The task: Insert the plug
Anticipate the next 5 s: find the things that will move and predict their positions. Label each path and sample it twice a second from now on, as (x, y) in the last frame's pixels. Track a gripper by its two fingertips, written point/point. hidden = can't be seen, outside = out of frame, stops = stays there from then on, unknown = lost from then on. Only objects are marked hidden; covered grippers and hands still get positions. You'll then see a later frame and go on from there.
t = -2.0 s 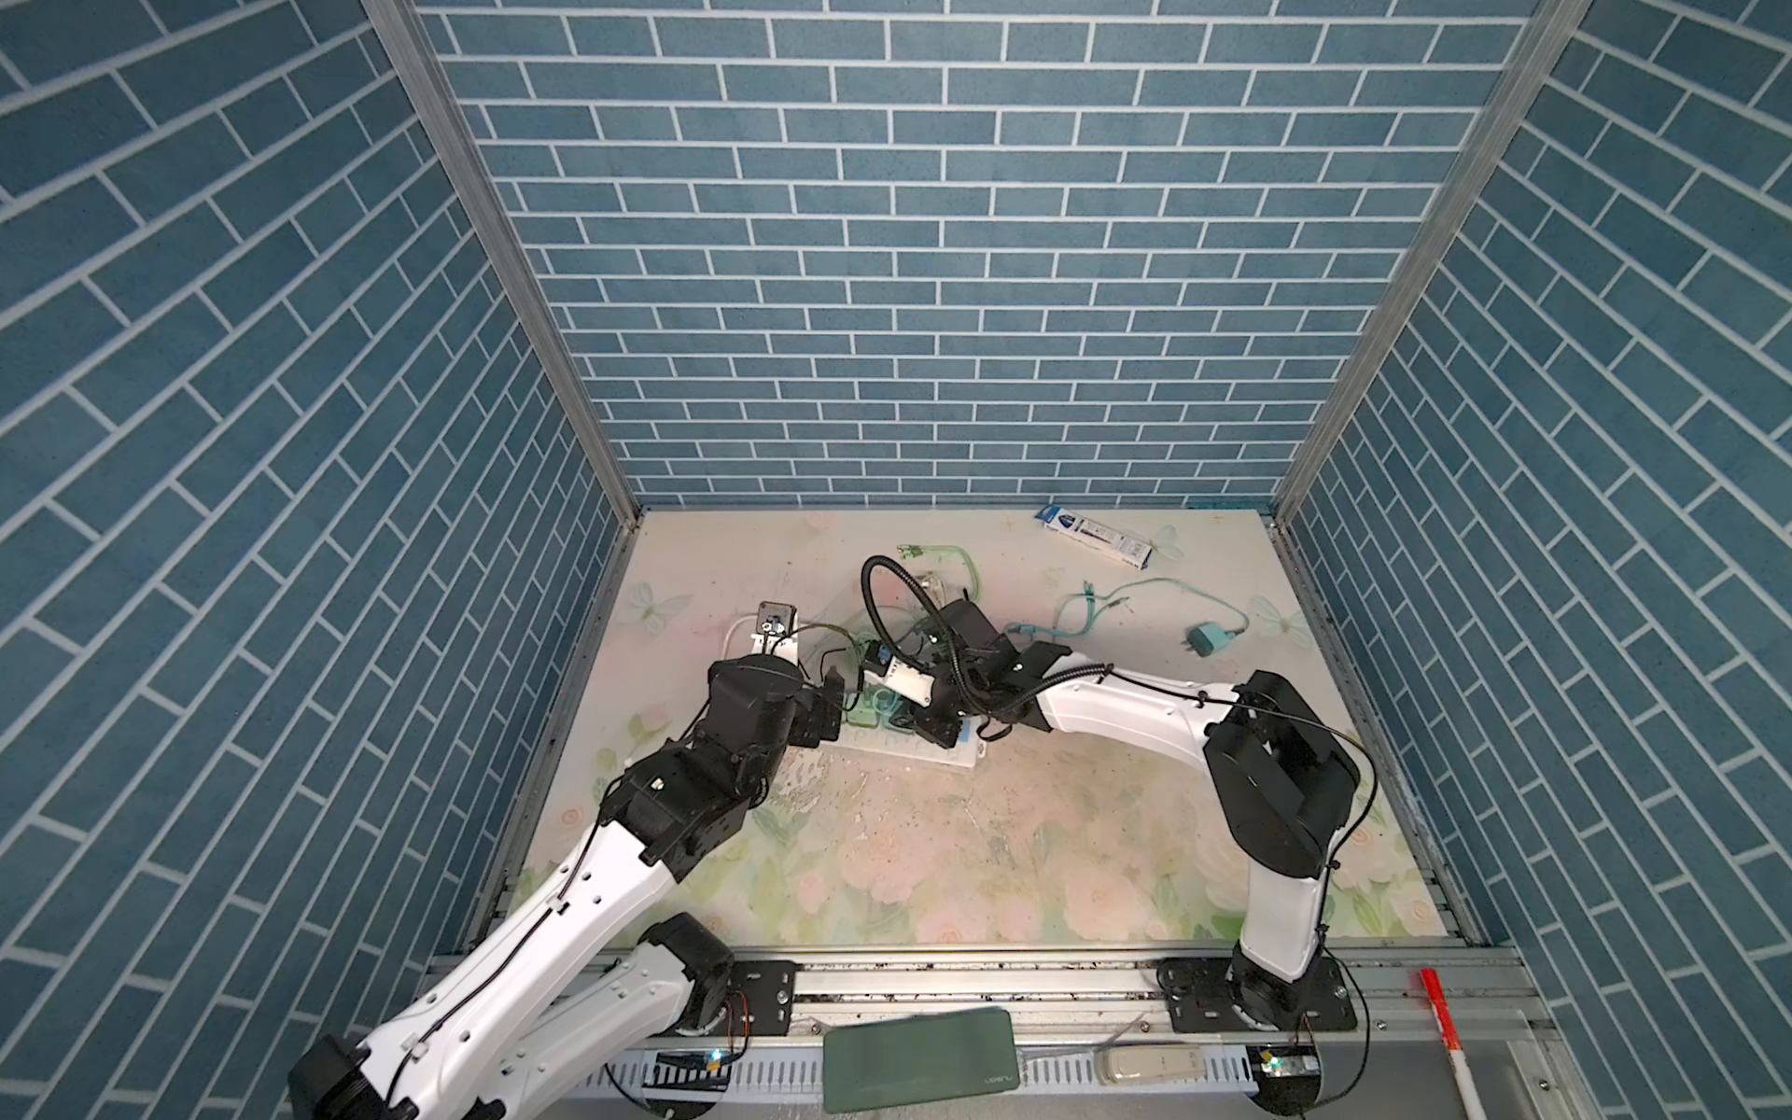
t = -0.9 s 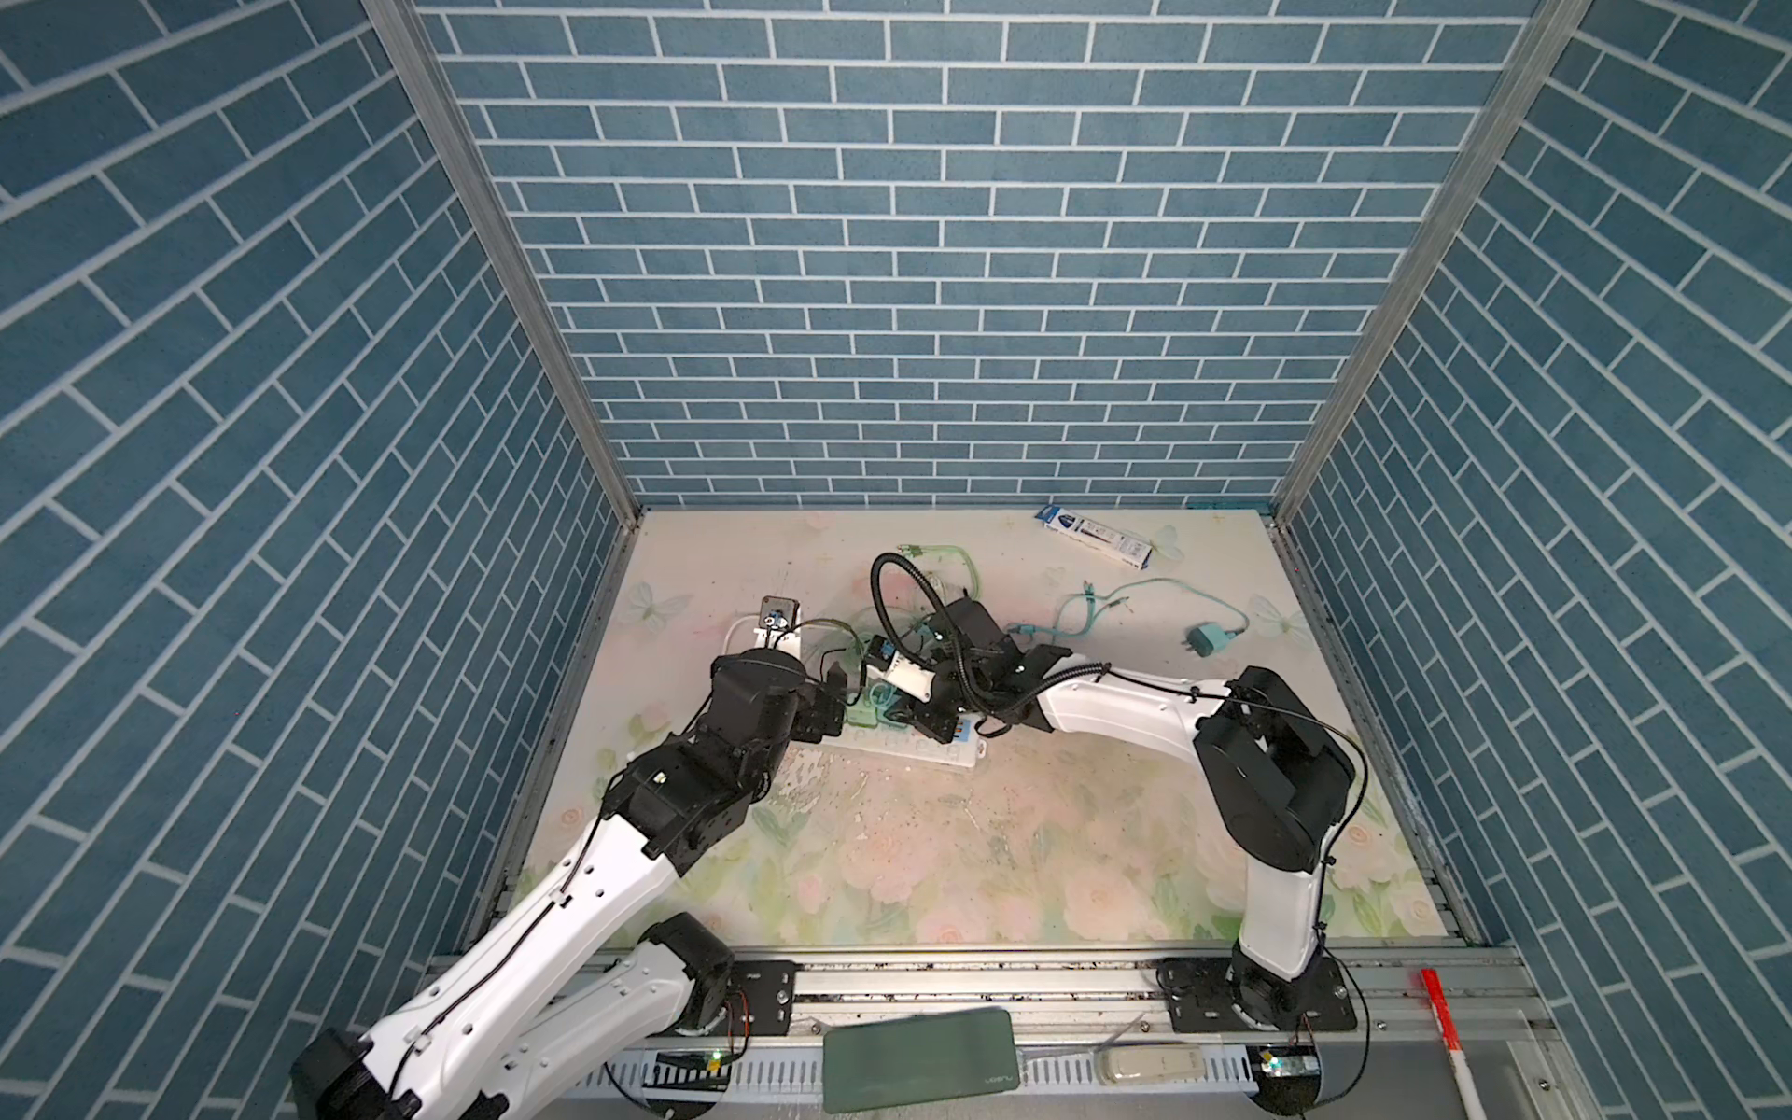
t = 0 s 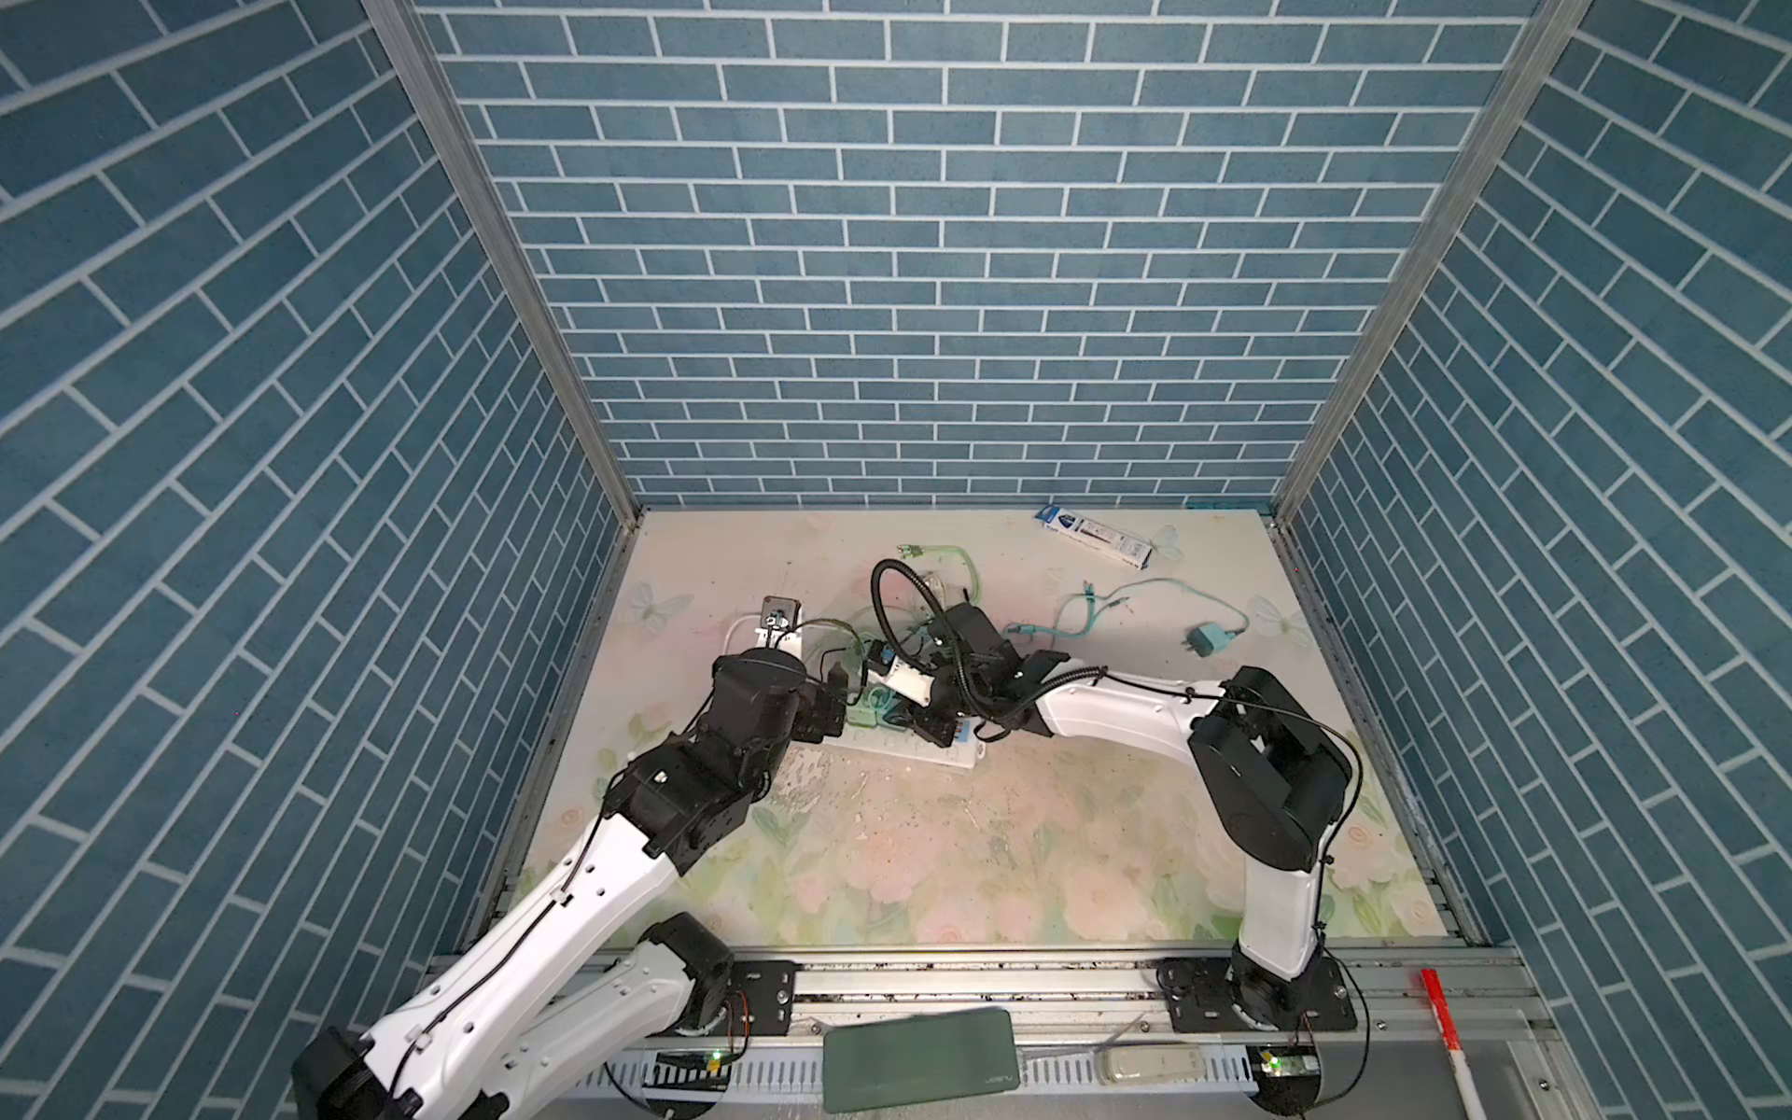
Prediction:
teal charger plug with cable: (1207, 638) (1207, 638) (1207, 638) (1207, 638) (1207, 638) hidden (1207, 638) (1207, 638) (1195, 651) (1153, 676) (1098, 686)
robot's left gripper: (763, 657)/(837, 668) (767, 648)/(842, 661) (772, 638)/(852, 654) (767, 638)/(848, 654) (777, 642)/(855, 660) (819, 607)/(894, 626) (853, 601)/(921, 624) (849, 601)/(918, 625) (850, 604)/(919, 630) (886, 616)/(949, 651) (940, 644)/(991, 693)
robot's right gripper: (886, 720)/(891, 704) (882, 728)/(887, 713) (883, 729)/(889, 713) (892, 745)/(902, 721) (926, 723)/(939, 699) (1077, 649)/(1104, 643) (1218, 626)/(1249, 645) (1225, 601)/(1249, 619) (1199, 621)/(1220, 637) (1140, 651)/(1160, 669) (1076, 664)/(1094, 681)

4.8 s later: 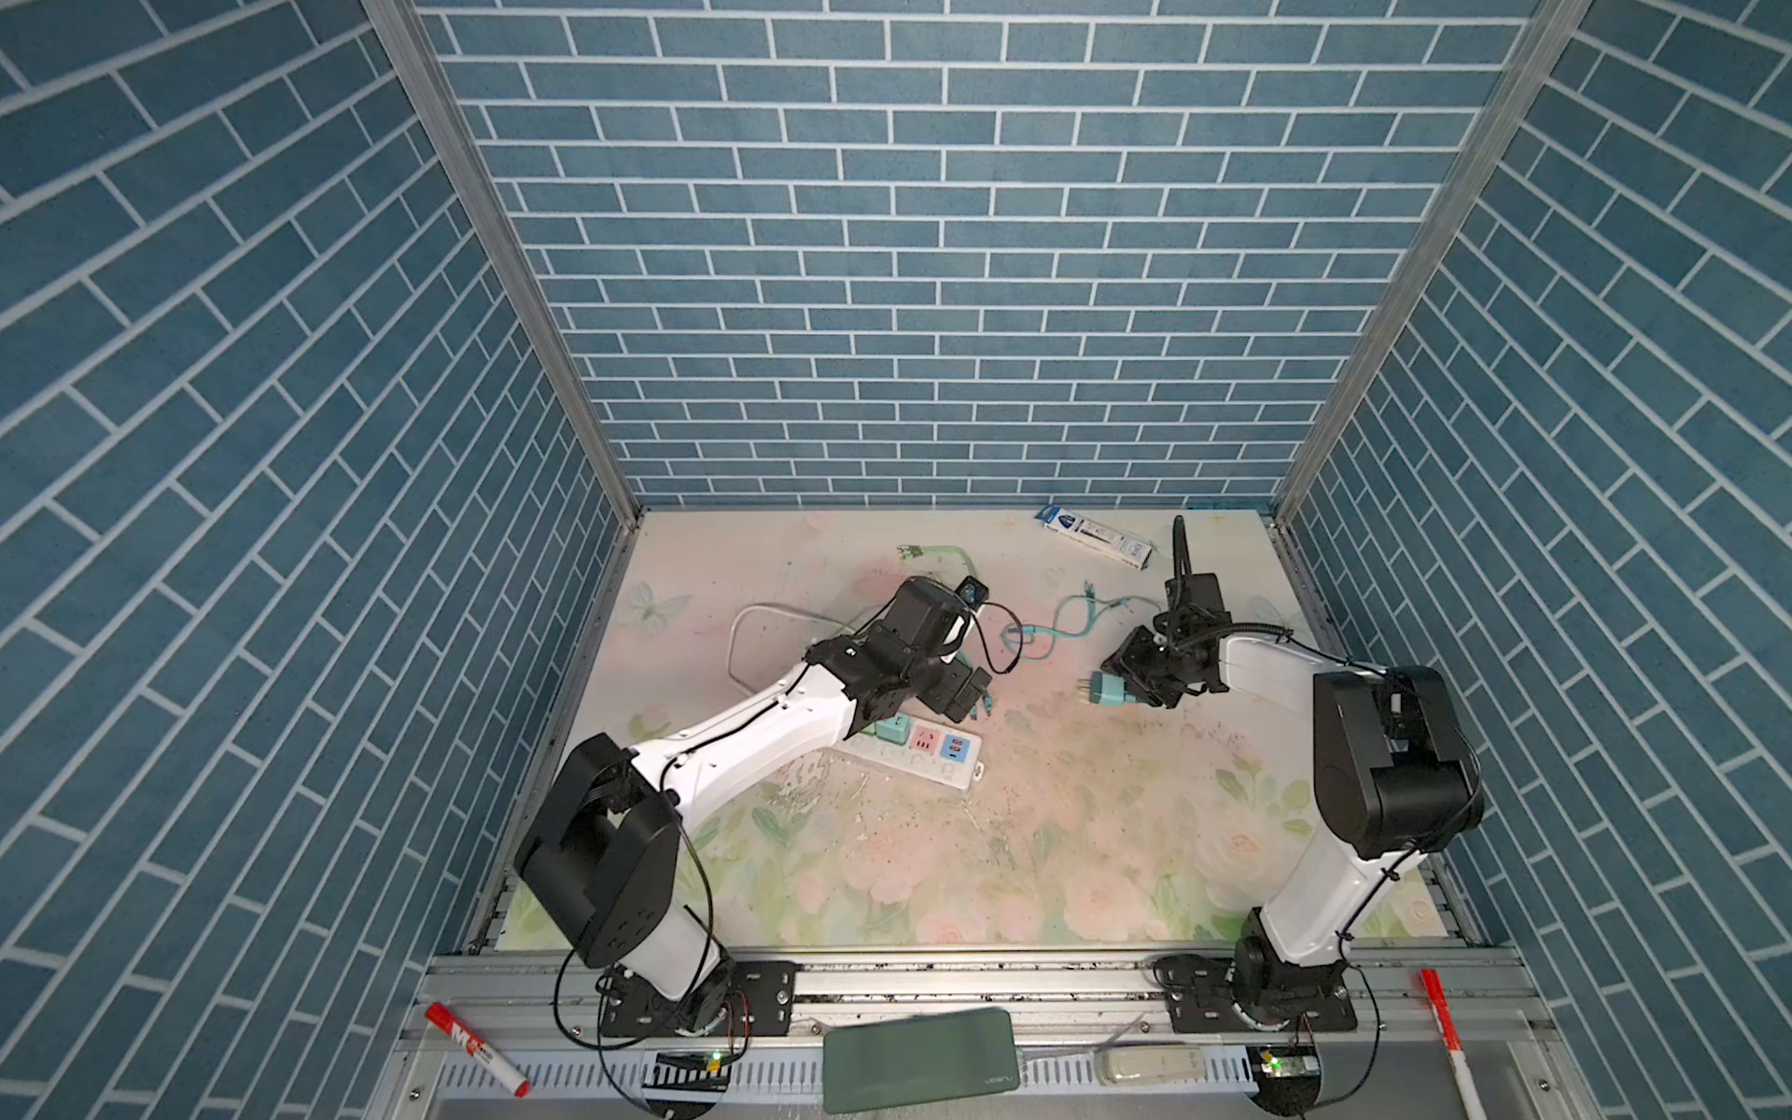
teal charger plug with cable: (1114, 686) (1072, 686) (1069, 688) (1061, 689) (1039, 689) (1022, 689) hidden hidden (1014, 682) stops
robot's left gripper: (922, 635)/(978, 679) (965, 655)/(1008, 710) (1014, 644)/(1044, 704) (1016, 659)/(1035, 723) (1015, 647)/(1029, 713) (1007, 642)/(1015, 708) (1019, 662)/(1009, 722) (1025, 659)/(1011, 712) (1021, 656)/(1006, 707) stops
robot's right gripper: (1103, 666)/(1122, 683) (1061, 668)/(1078, 685) (1098, 652)/(1117, 670) (1056, 670)/(1073, 685) (1004, 677)/(1023, 689) (1052, 640)/(1072, 655) (1067, 666)/(1086, 679) (1086, 678)/(1103, 691) (1094, 672)/(1110, 685) stops

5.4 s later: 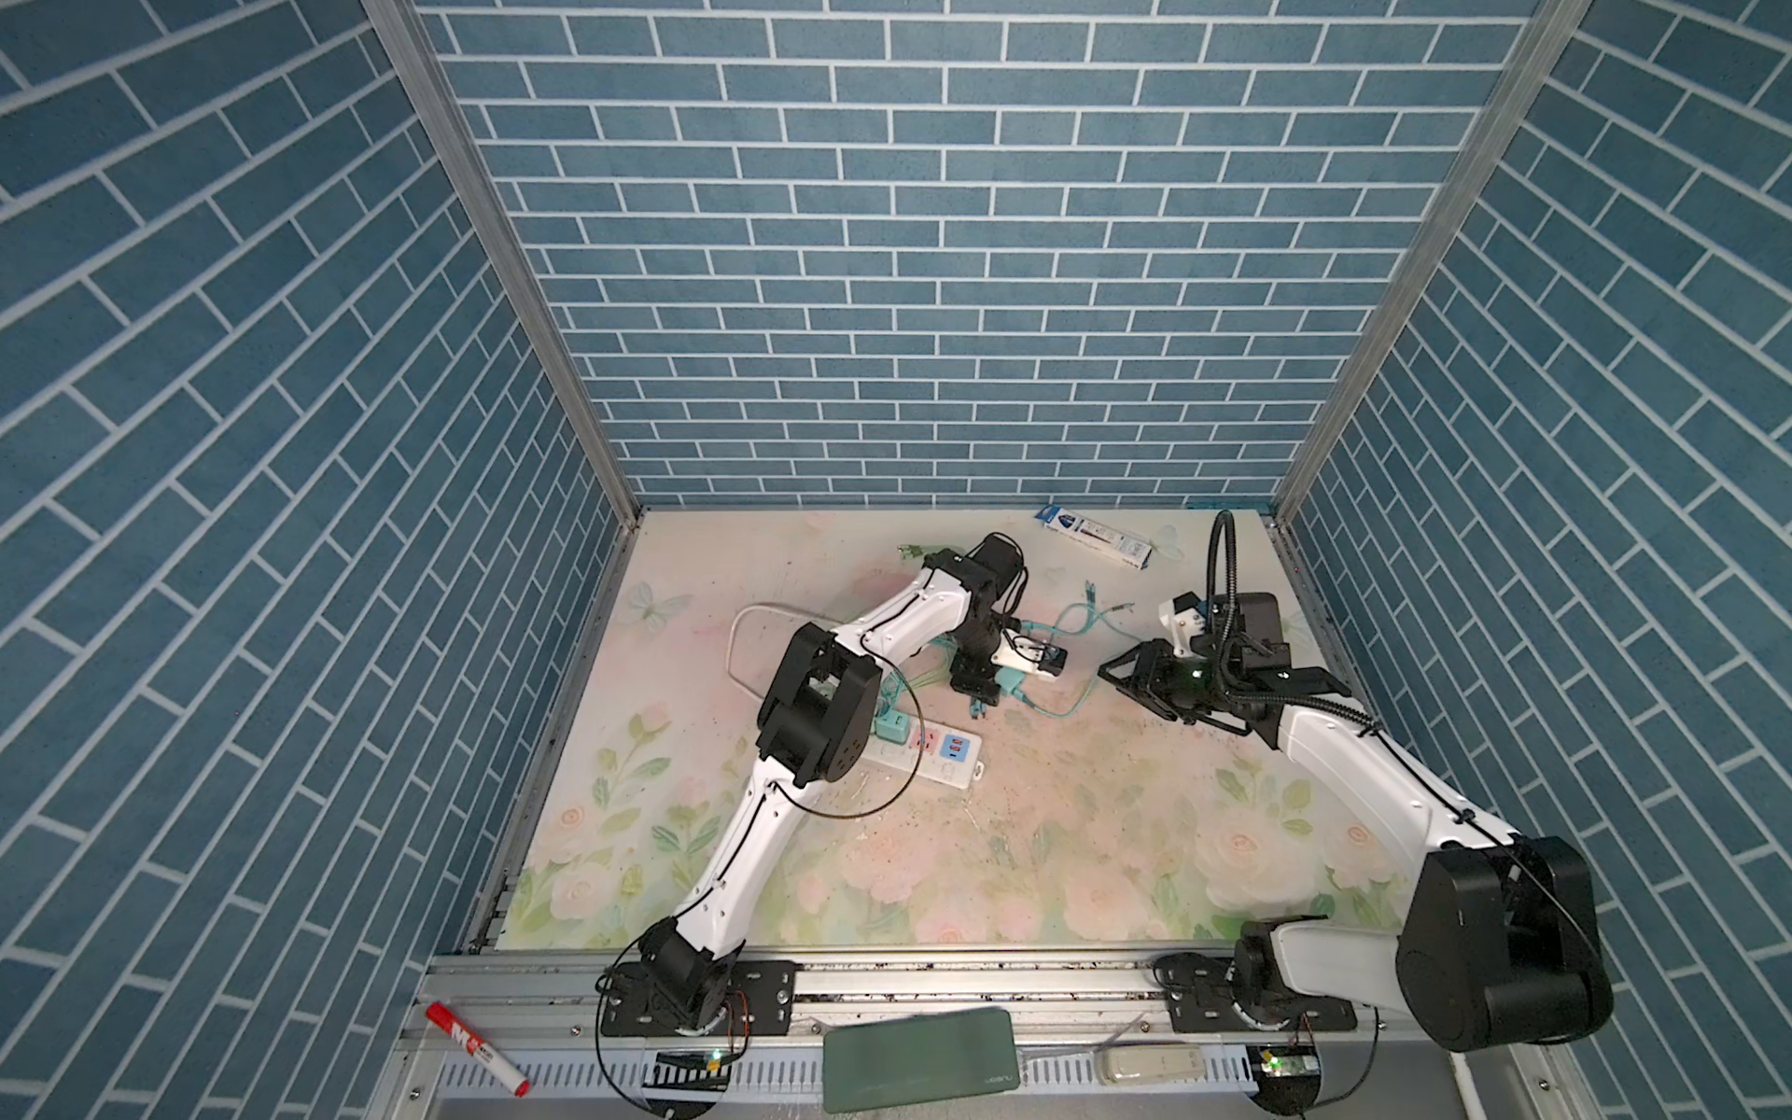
teal charger plug with cable: (1011, 680) (1011, 683) (1023, 673) (1035, 663) (1047, 652) hidden hidden hidden hidden (1067, 652) (1068, 653)
robot's left gripper: (1008, 660)/(993, 703) (1008, 666)/(997, 697) (1015, 667)/(1008, 691) (1012, 675)/(1014, 701) (1024, 649)/(1036, 675) (1020, 651)/(1039, 675) (1010, 642)/(1032, 664) (1011, 646)/(1034, 668) (1018, 647)/(1041, 669) (1032, 651)/(1054, 675) (1034, 646)/(1056, 669)
robot's right gripper: (1103, 670)/(1118, 683) (1104, 675)/(1120, 688) (1101, 699)/(1117, 713) (1084, 713)/(1101, 728) (1088, 711)/(1106, 725) (1085, 683)/(1104, 693) (1063, 695)/(1084, 703) (1054, 676)/(1075, 686) (1044, 648)/(1065, 658) (1038, 645)/(1058, 654) (1038, 648)/(1049, 652)

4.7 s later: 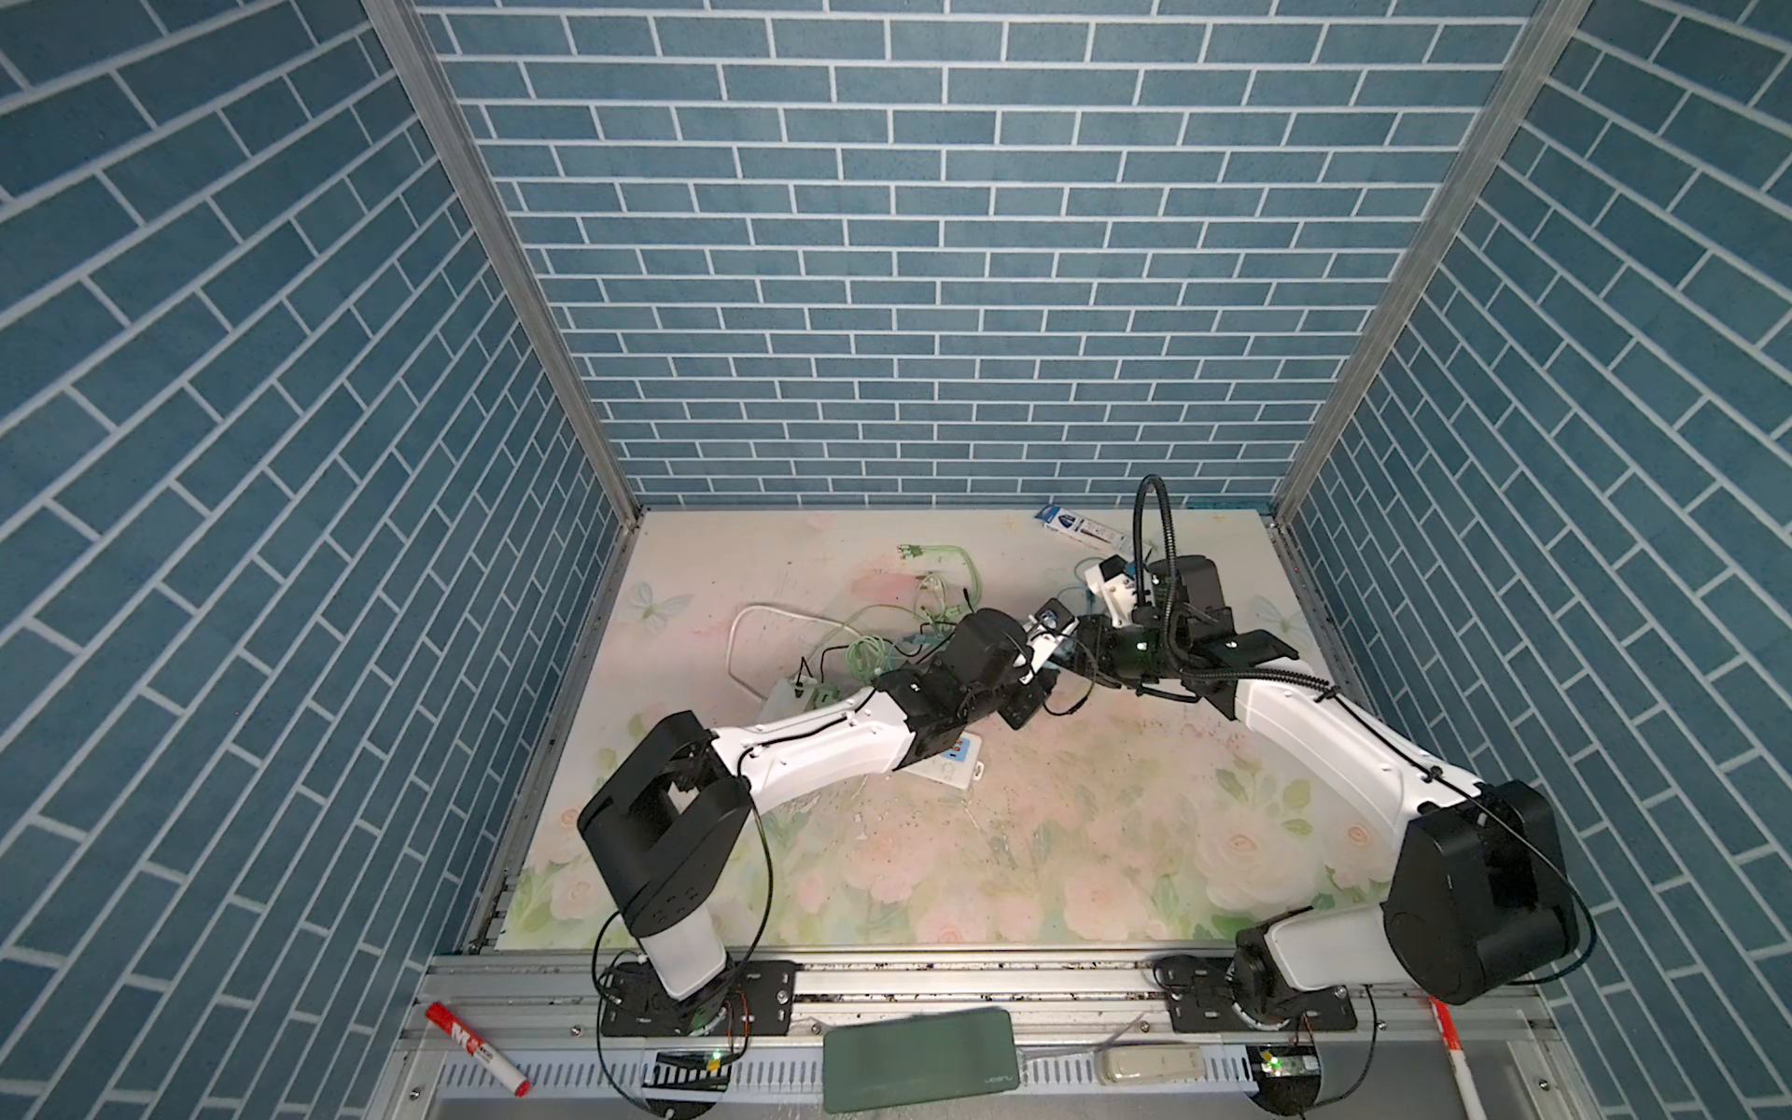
teal charger plug with cable: (1067, 652) (1069, 654) (1071, 652) (1050, 656) (994, 678) (938, 700) (916, 715) stops
robot's left gripper: (1034, 650)/(1056, 674) (1033, 646)/(1056, 669) (1011, 639)/(1054, 686) (904, 615)/(967, 663) (807, 647)/(883, 679) (743, 675)/(826, 692) stops
robot's right gripper: (1036, 649)/(1054, 657) (1038, 648)/(1050, 651) (1064, 640)/(1077, 643) (1060, 647)/(1073, 648) (977, 693)/(987, 683) (936, 713)/(944, 698) (905, 721)/(911, 703) (910, 724)/(916, 706) (916, 733)/(922, 715) stops

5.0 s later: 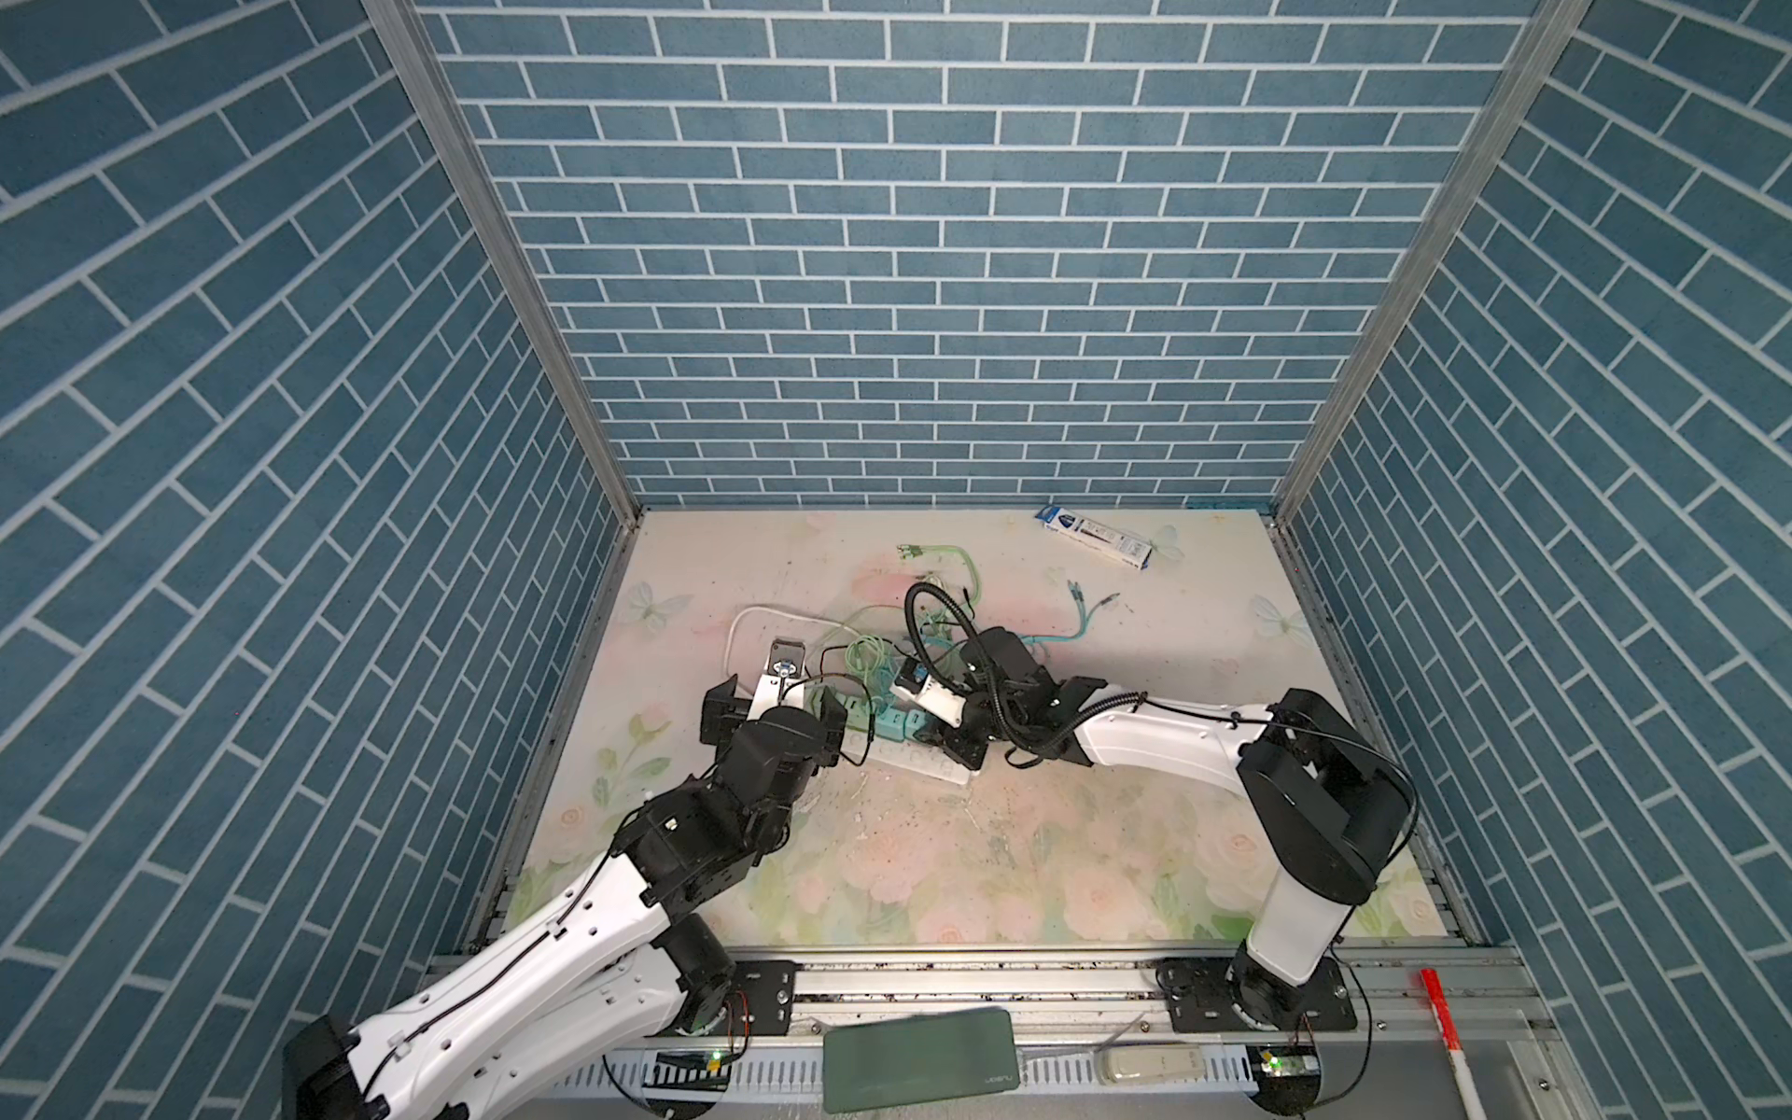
robot's left gripper: (742, 679)/(825, 692) (743, 677)/(826, 690) (743, 676)/(826, 689) (741, 673)/(823, 685) (727, 678)/(810, 683) (725, 682)/(808, 687) (708, 679)/(794, 677) (686, 634)/(769, 628) (706, 644)/(776, 651) (713, 634)/(783, 636) (710, 657)/(780, 660)
robot's right gripper: (917, 736)/(923, 719) (917, 736)/(923, 720) (917, 743)/(923, 727) (903, 740)/(910, 724) (898, 737)/(906, 720) (915, 761)/(928, 735) (934, 746)/(955, 704) (1101, 610)/(1175, 590) (1208, 621)/(1286, 635) (1261, 656)/(1337, 684) (1214, 665)/(1284, 682)

